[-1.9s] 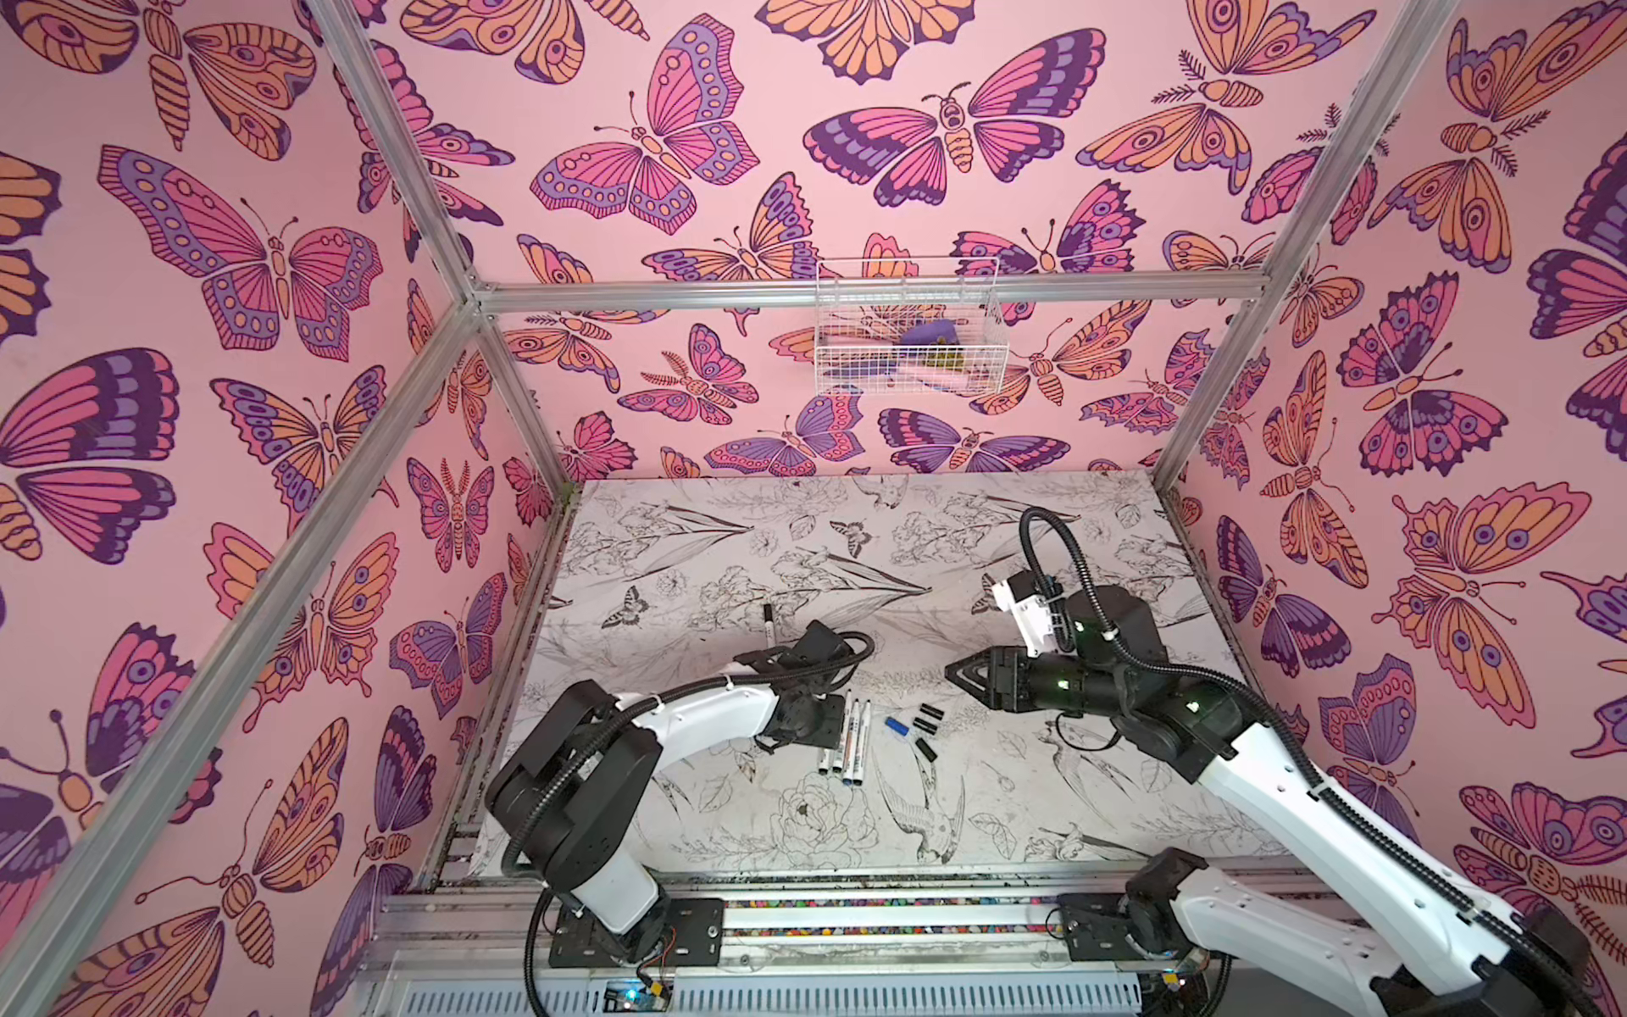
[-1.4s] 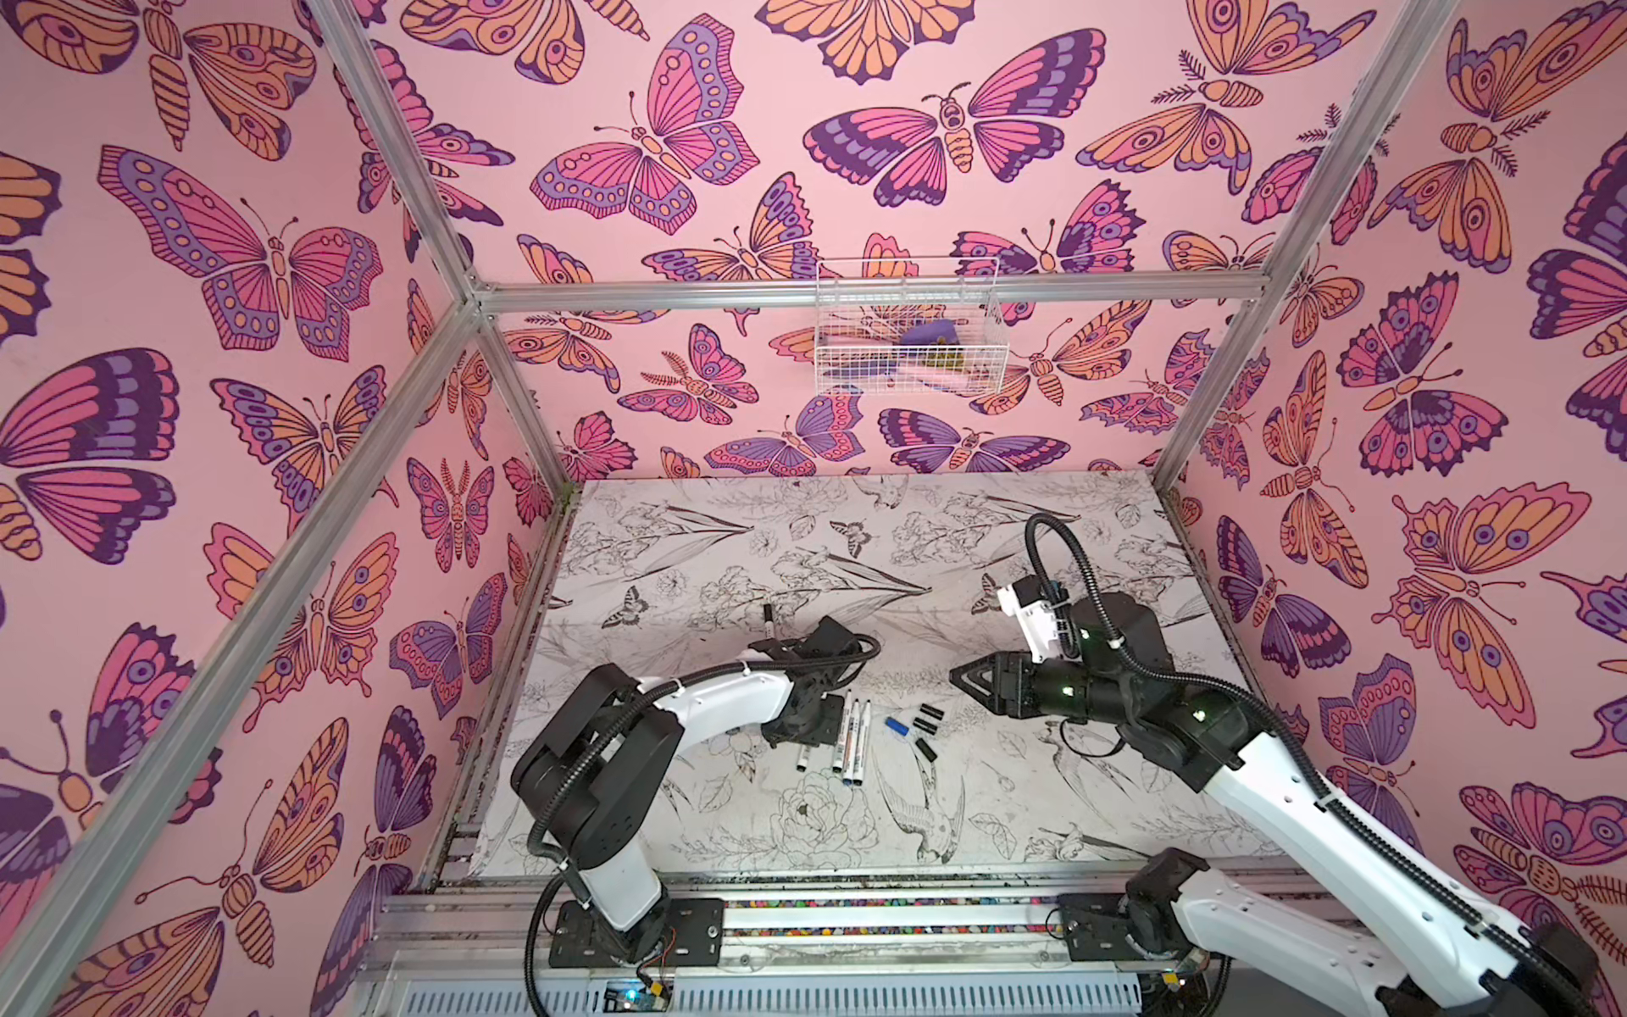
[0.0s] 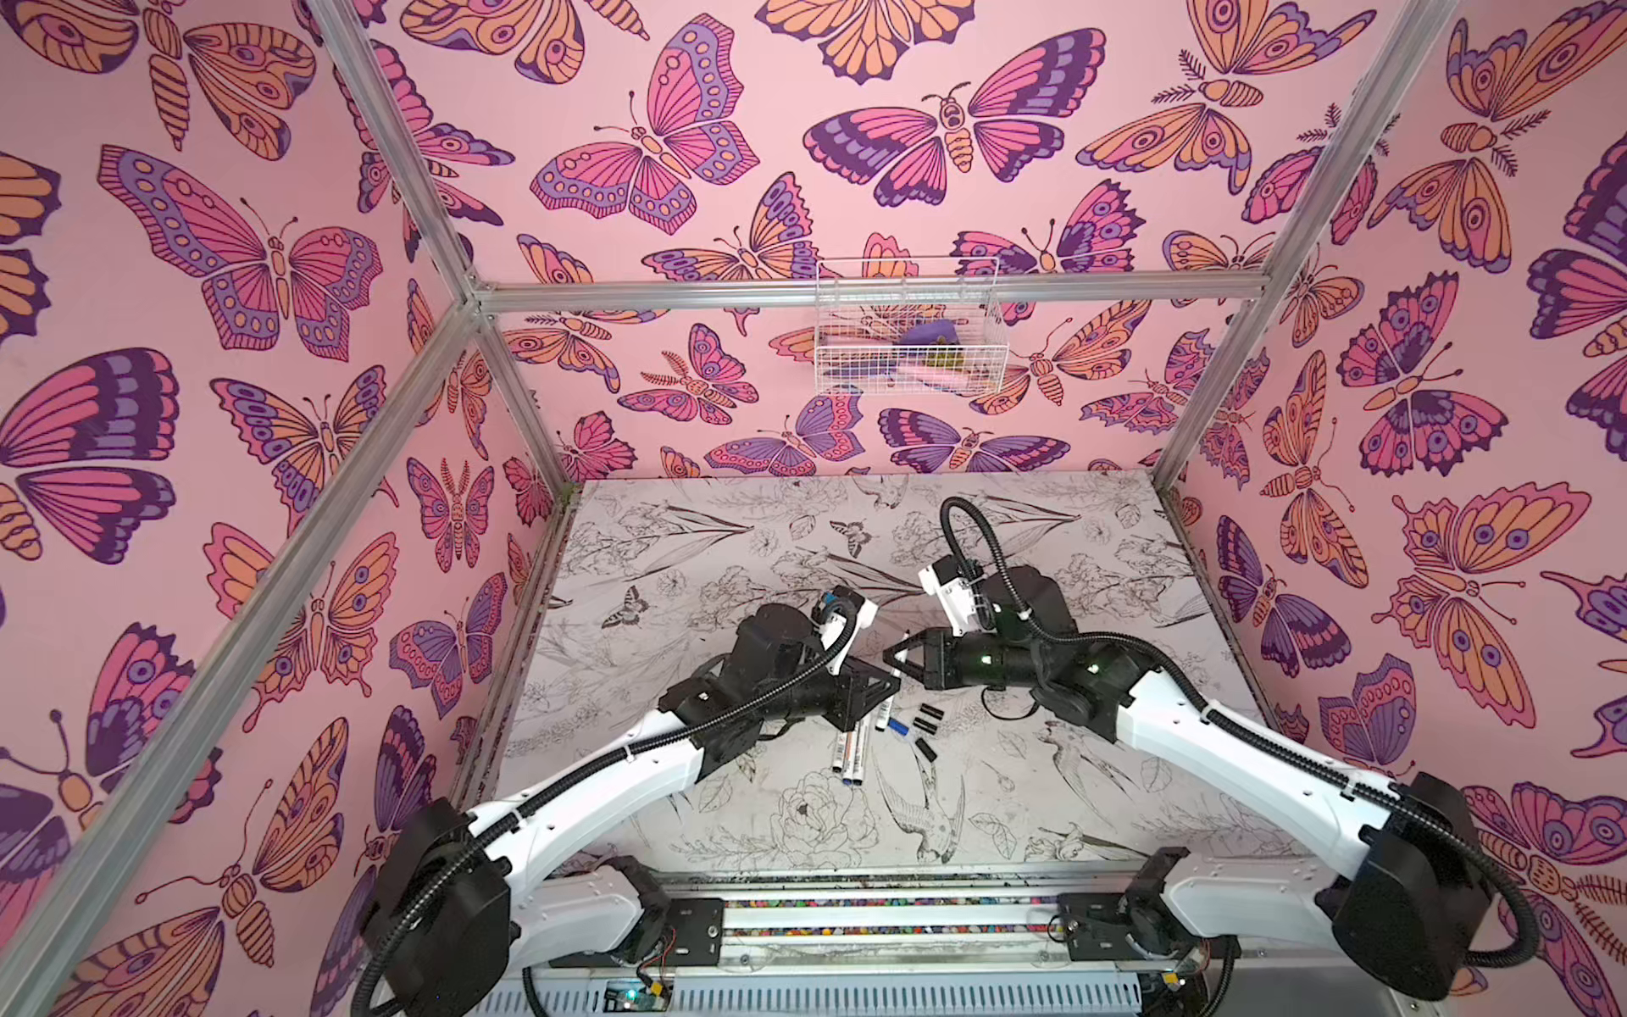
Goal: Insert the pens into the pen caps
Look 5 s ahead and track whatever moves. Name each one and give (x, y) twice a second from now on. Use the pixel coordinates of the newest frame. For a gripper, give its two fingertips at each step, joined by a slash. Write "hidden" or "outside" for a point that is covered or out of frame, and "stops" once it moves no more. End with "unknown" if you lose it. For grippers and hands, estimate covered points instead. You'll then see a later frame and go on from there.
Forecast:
white marker pen: (892, 684) (892, 684) (885, 683) (850, 679) (825, 676) (821, 676) (842, 685) (876, 699) (903, 709) stops
black pen cap: (925, 750) (925, 750) (925, 750) hidden hidden hidden hidden (950, 639) (925, 635) stops
left gripper: (890, 679)/(900, 686) (890, 680)/(901, 686) (882, 681)/(895, 686) (844, 680)/(859, 683) (819, 679)/(834, 681) (816, 679)/(831, 681) (839, 686)/(855, 690) (875, 700)/(892, 705) (898, 712)/(913, 717) (900, 710)/(915, 717) (905, 699)/(921, 706)
right gripper: (882, 651)/(885, 659) (882, 651)/(885, 660) (886, 663)/(890, 674) (904, 722)/(917, 737) (913, 753)/(930, 770) (913, 746)/(929, 761) (930, 698)/(940, 710) (945, 634)/(947, 644) (920, 627)/(922, 637) stops

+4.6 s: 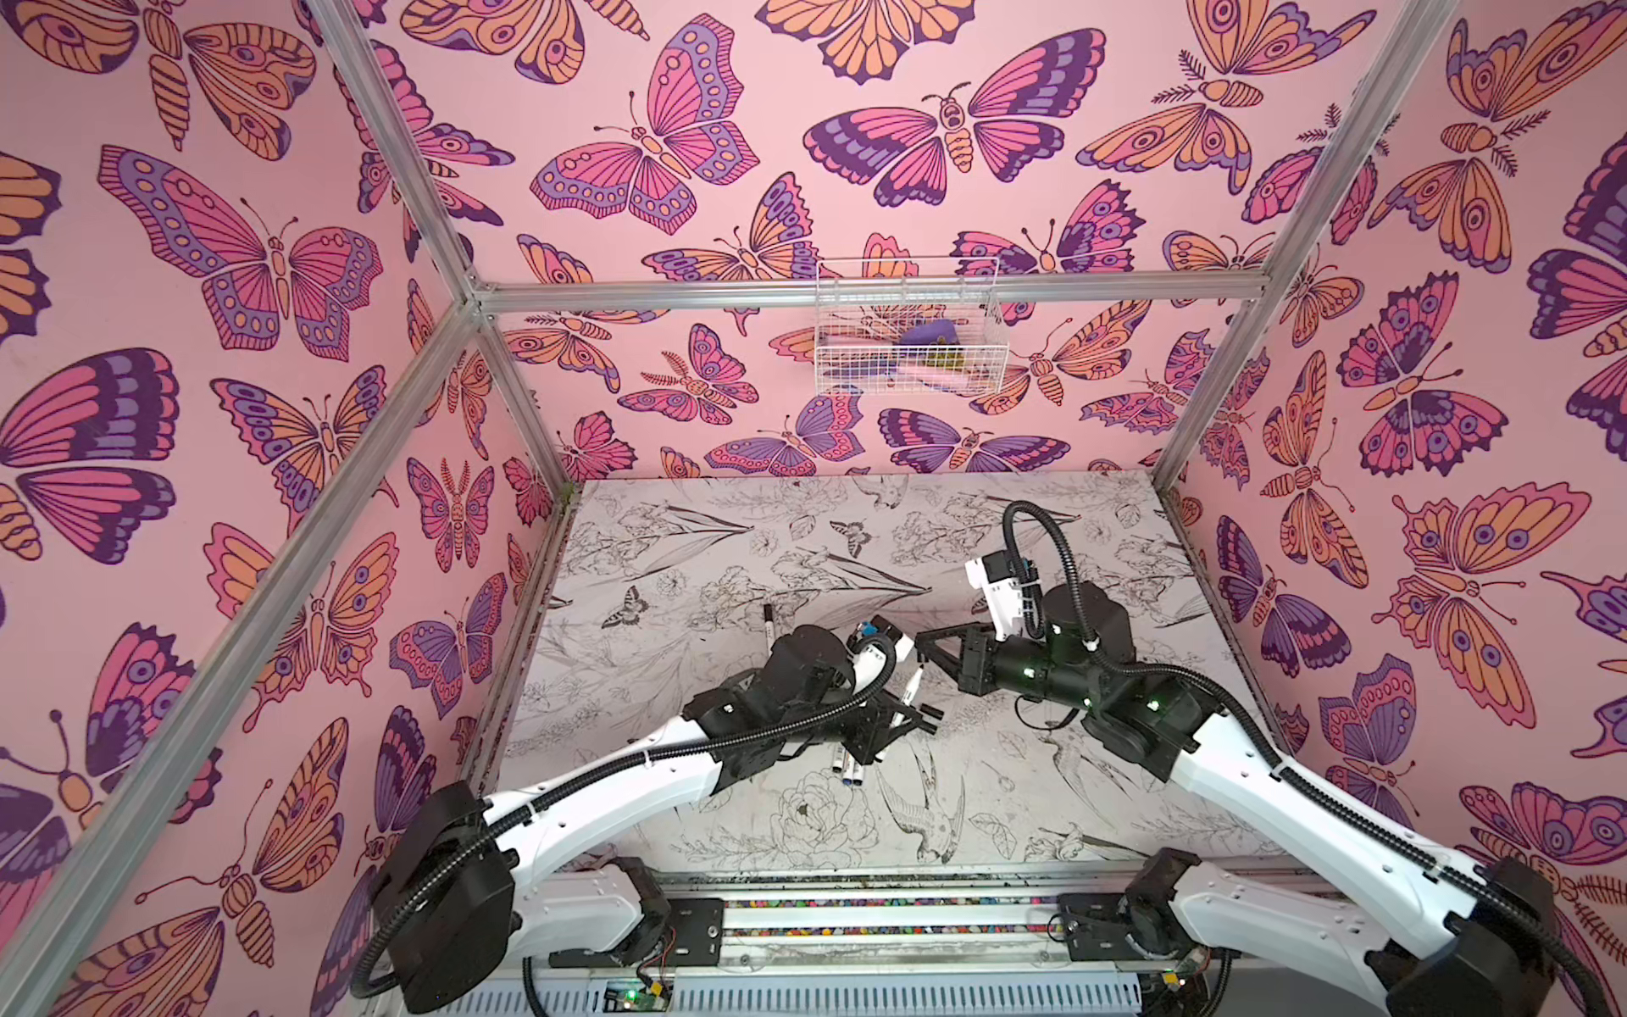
white marker pen: (905, 707) (910, 697) (915, 686) (920, 676) (915, 673) stops
left gripper: (900, 709)/(915, 717) (906, 696)/(923, 703) (912, 682)/(930, 690) (918, 669)/(938, 676) (912, 664)/(930, 669) (907, 661)/(923, 663) stops
right gripper: (918, 638)/(920, 648) (923, 630)/(924, 641) (928, 621)/(929, 633) (933, 613)/(933, 625) (927, 611)/(927, 624) (923, 610)/(922, 623) stops

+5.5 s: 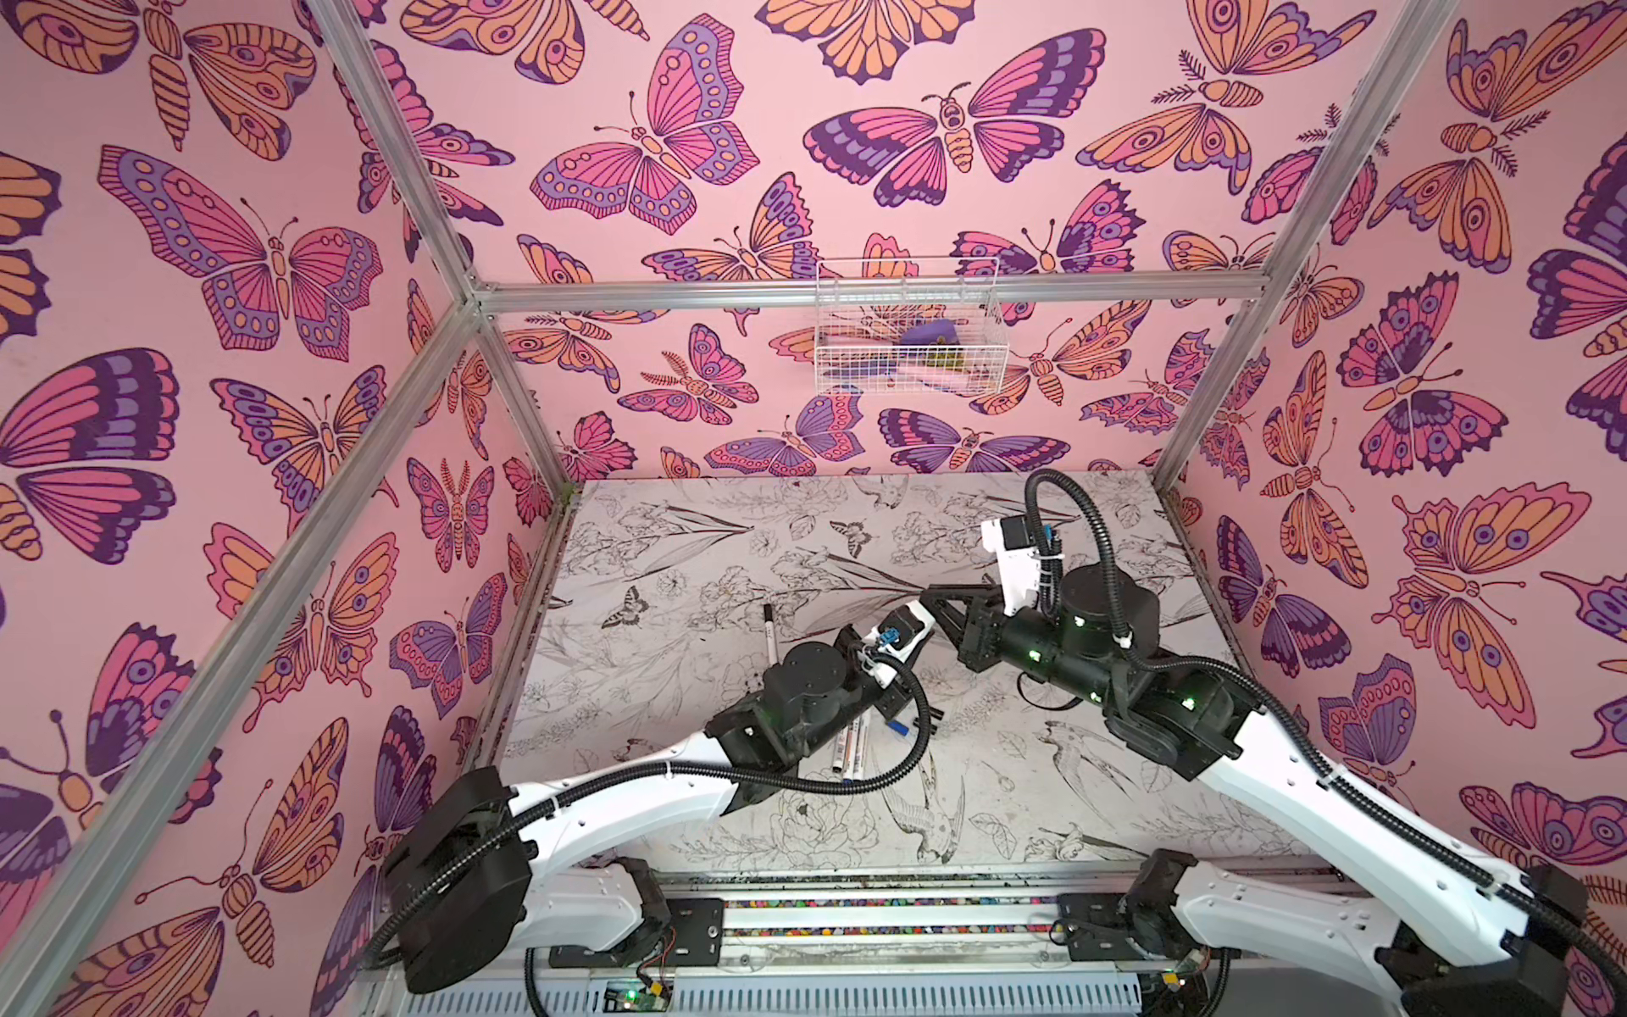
white marker pen: (913, 651) (921, 641) (919, 637) (915, 659) hidden hidden hidden hidden (928, 684) (920, 686) (912, 689)
black pen cap: (928, 605) (934, 596) (931, 593) (930, 625) hidden hidden hidden hidden (938, 643) (931, 646) (924, 648)
left gripper: (908, 643)/(923, 648) (919, 637)/(937, 642) (917, 631)/(937, 636) (909, 655)/(925, 660) (910, 669)/(925, 674) (917, 670)/(930, 676) (929, 665)/(941, 672) (940, 679)/(953, 686) (928, 681)/(951, 686) (920, 681)/(943, 686) (912, 681)/(935, 686)
right gripper: (928, 592)/(923, 605) (930, 581)/(928, 594) (927, 580)/(925, 591) (925, 617)/(923, 629) (913, 642)/(913, 654) (914, 644)/(914, 657) (929, 634)/(929, 647) (944, 645)/(944, 657) (923, 625)/(923, 638) stops

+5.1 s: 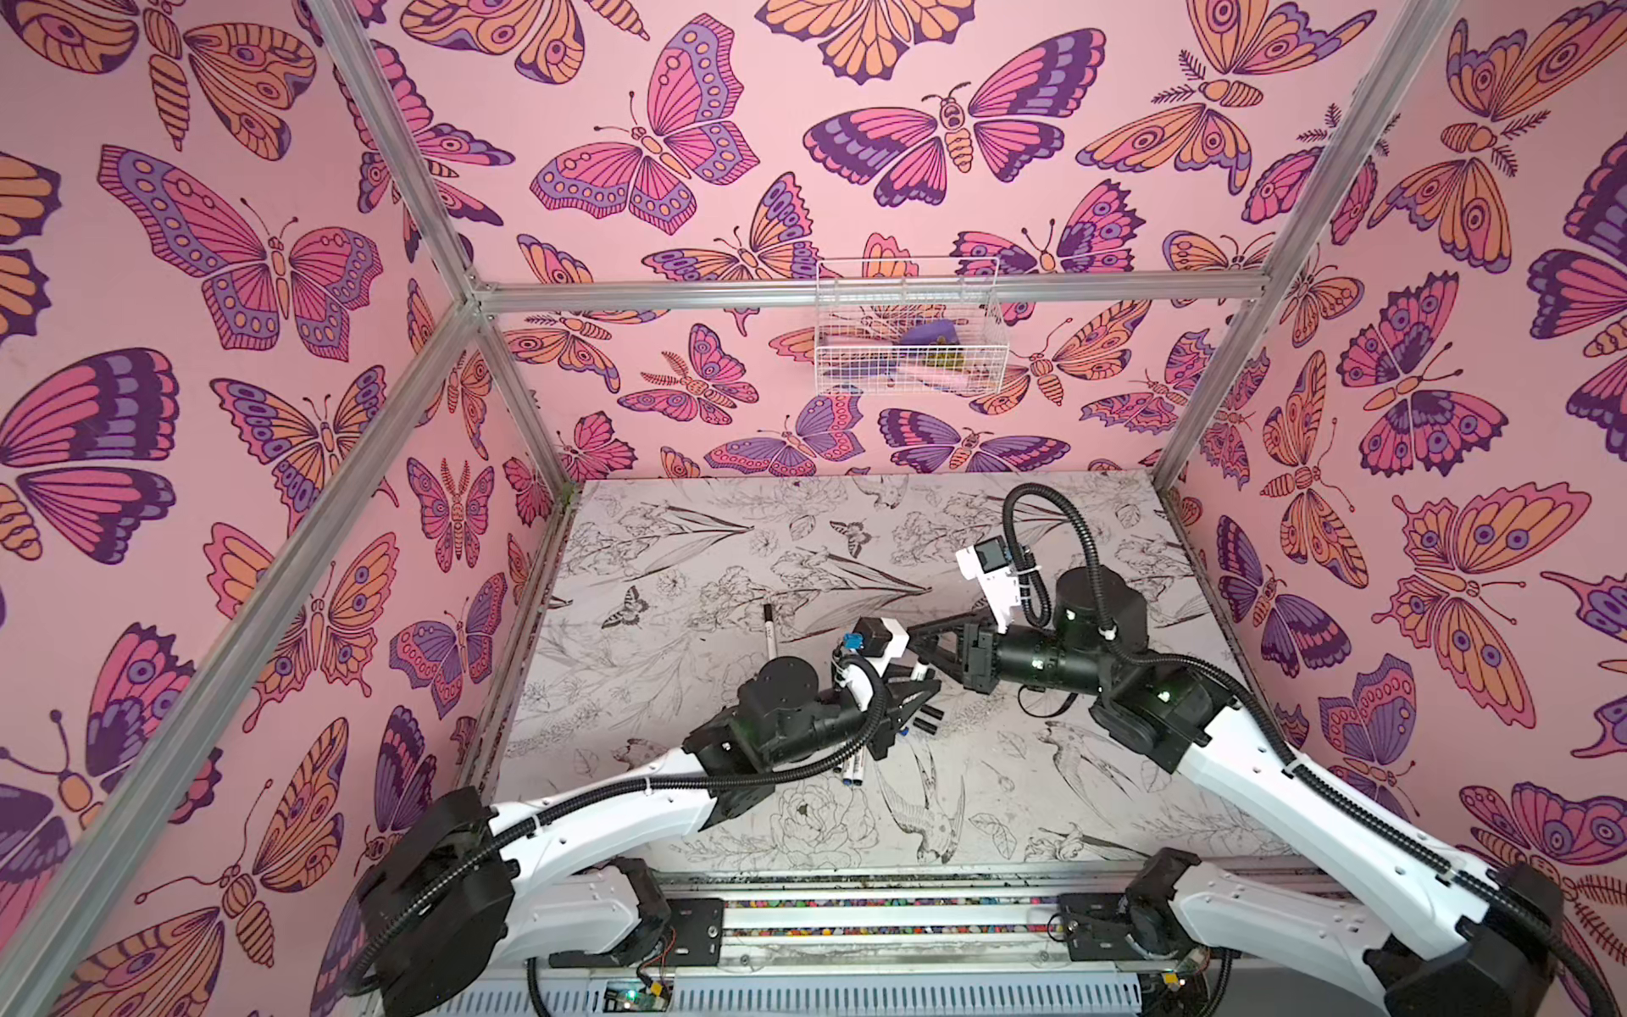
white marker pen: (910, 689) (914, 702) (809, 654) hidden (752, 661) stops
black pen cap: (923, 648) (927, 667) (807, 621) hidden hidden (752, 628) stops
left gripper: (910, 681)/(933, 686) (912, 697)/(933, 704) (804, 653)/(827, 654) (732, 645)/(749, 648) (742, 661)/(757, 662) (743, 664)/(765, 664) (746, 663)/(771, 663) (822, 741)/(847, 741) (828, 746)/(847, 746) (835, 736)/(851, 737) (843, 718)/(858, 720)
right gripper: (910, 631)/(910, 643) (920, 629)/(920, 639) (953, 620)/(953, 630) (954, 624)/(954, 635) (956, 636)/(956, 644) (958, 638)/(958, 646) (960, 644)/(960, 651) stops

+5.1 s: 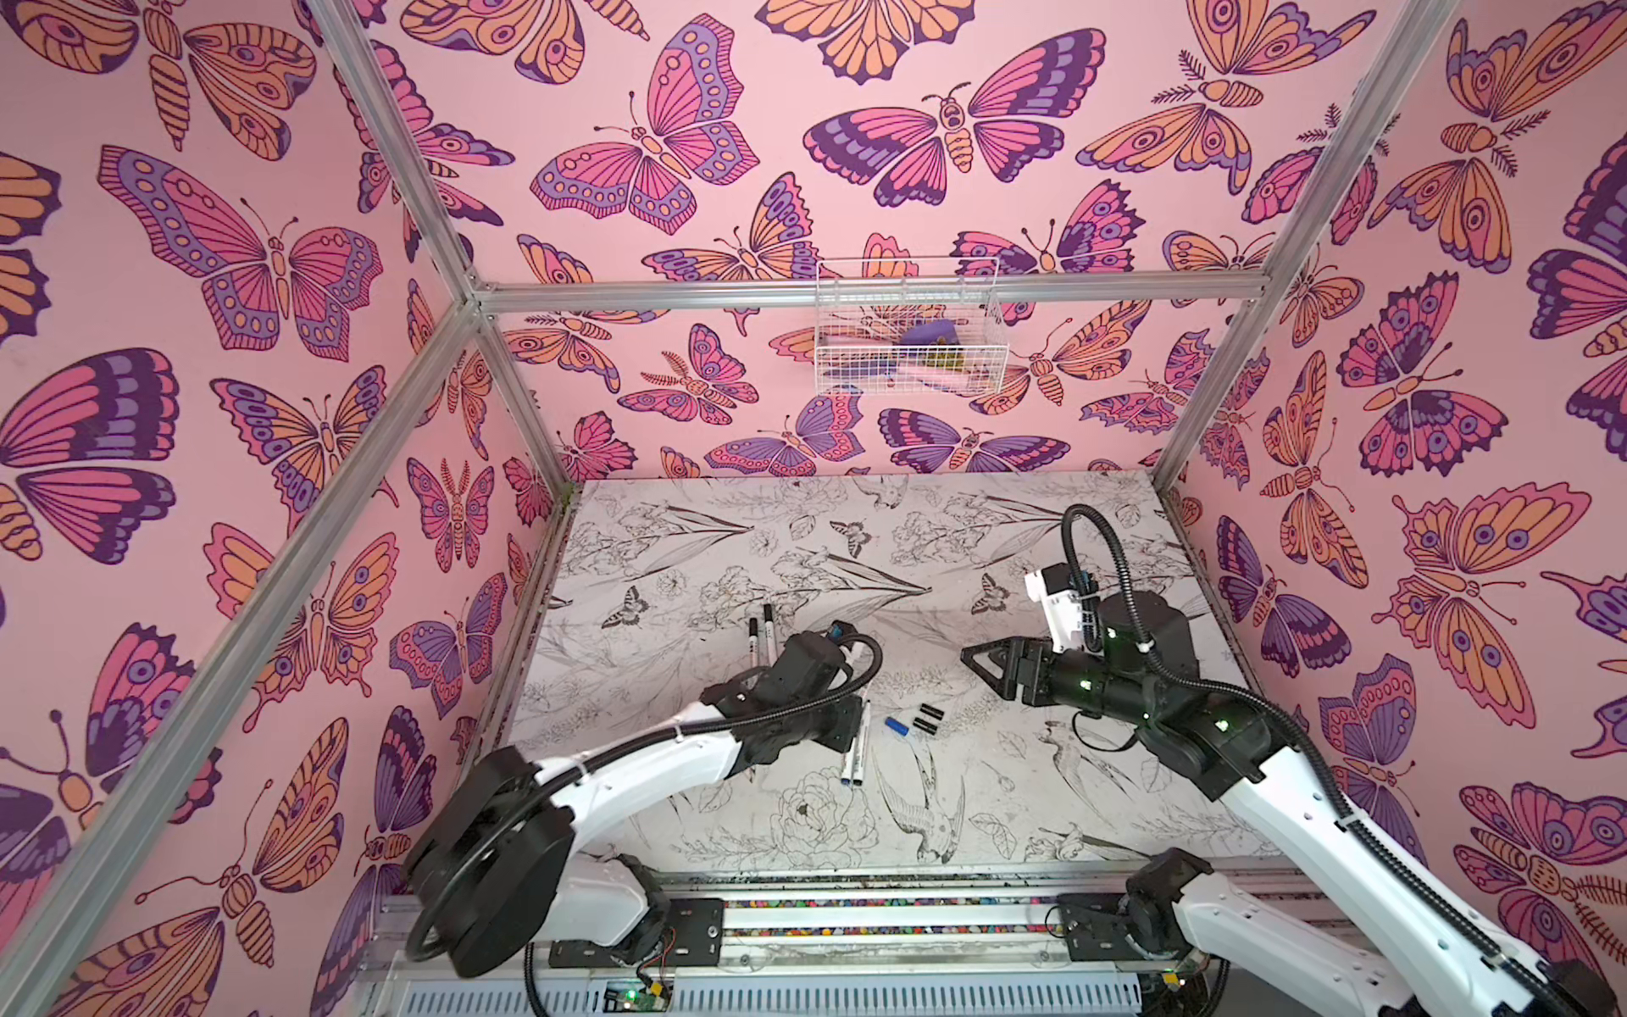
white marker pen: hidden (897, 681) (900, 697) (898, 697) (900, 692) (897, 687) (881, 686) (854, 676) stops
left gripper: (844, 714)/(859, 717) (885, 694)/(897, 699) (892, 699)/(905, 707) (892, 701)/(907, 709) (894, 697)/(912, 703) (892, 692)/(910, 696) (876, 690)/(893, 693) (849, 681)/(867, 686) stops
right gripper: (964, 648)/(964, 659) (918, 661)/(918, 671) (897, 656)/(897, 664) (895, 656)/(897, 664) (897, 658)/(900, 668) (900, 657)/(903, 667) (914, 665)/(917, 673) (917, 710)/(925, 721) (915, 714)/(926, 728) stops

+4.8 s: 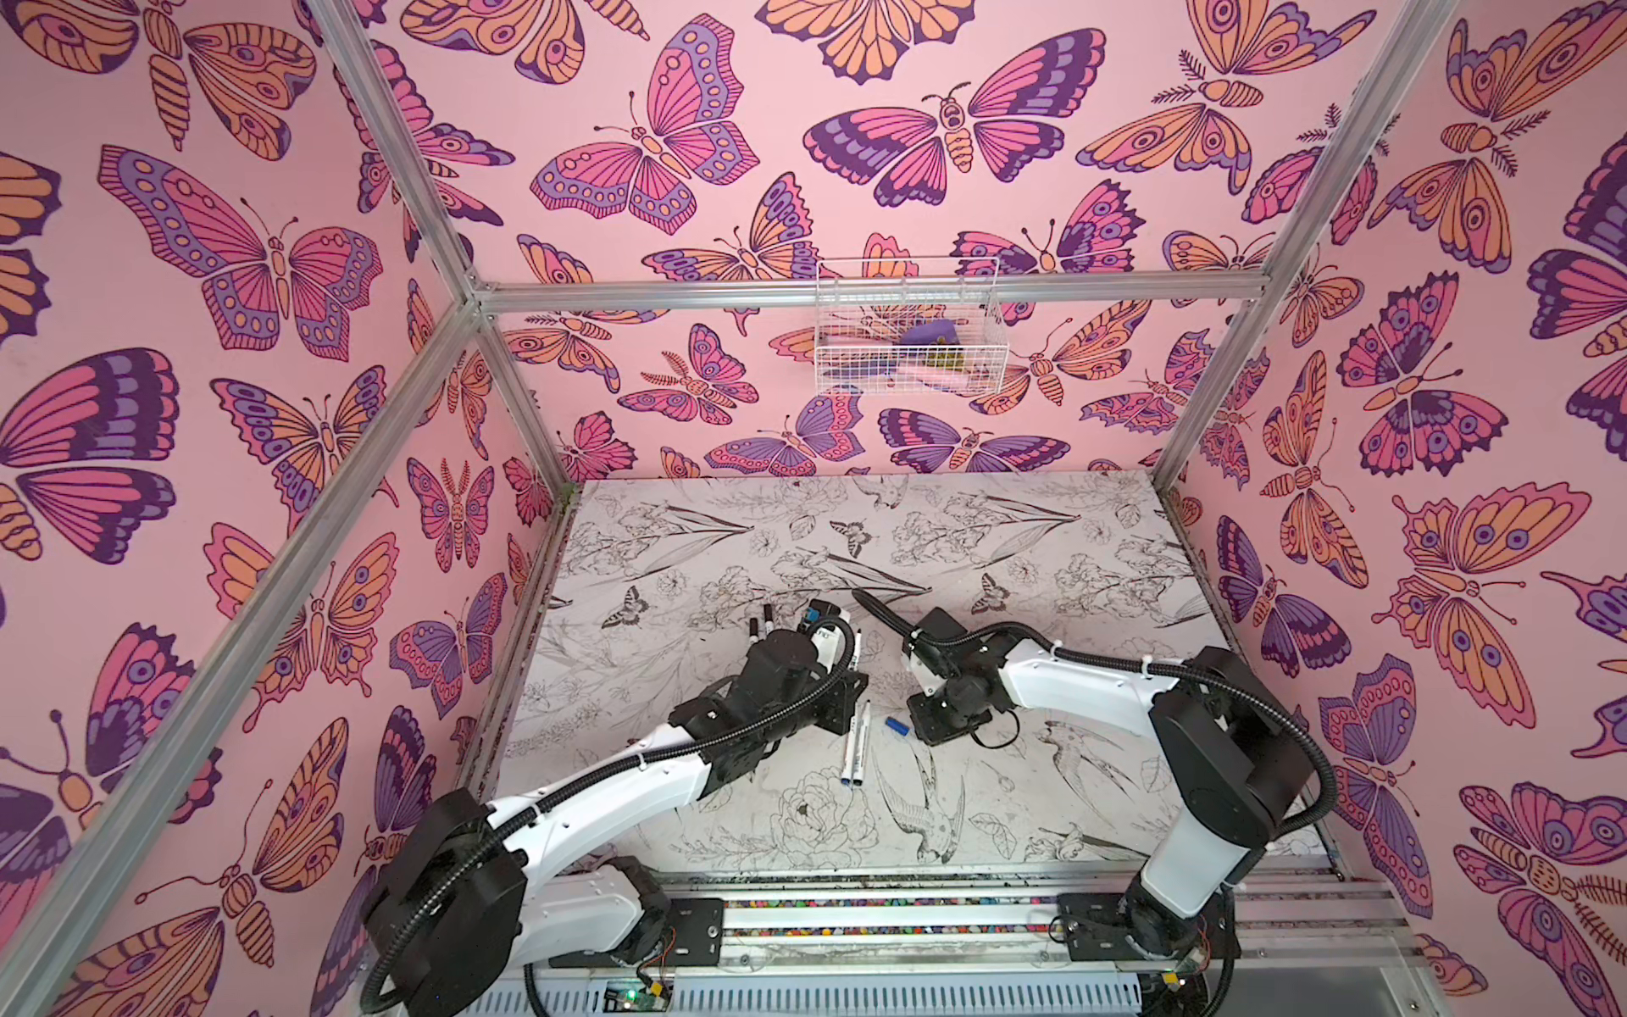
white marker pen: (852, 676) (850, 678) (852, 682) (872, 694) (900, 704) (900, 704) (902, 702) (911, 681) (919, 666) stops
black pen cap: (925, 725) hidden hidden (926, 645) (920, 643) (913, 651) (915, 651) (924, 630) (933, 615) stops
left gripper: (847, 679)/(864, 681) (845, 680)/(863, 683) (848, 684)/(866, 688) (868, 697)/(886, 702) (895, 709)/(913, 714) (895, 709)/(913, 714) (897, 704)/(915, 712) (908, 677)/(928, 684) (918, 659)/(939, 667) stops
right gripper: (913, 720)/(928, 737) (911, 720)/(926, 736) (915, 688)/(925, 701) (921, 639)/(923, 649) (915, 636)/(918, 646) (910, 641)/(910, 653) (910, 641)/(913, 653) (923, 620)/(921, 632) (933, 603)/(931, 618) (936, 610)/(931, 625) (943, 624)/(936, 641)

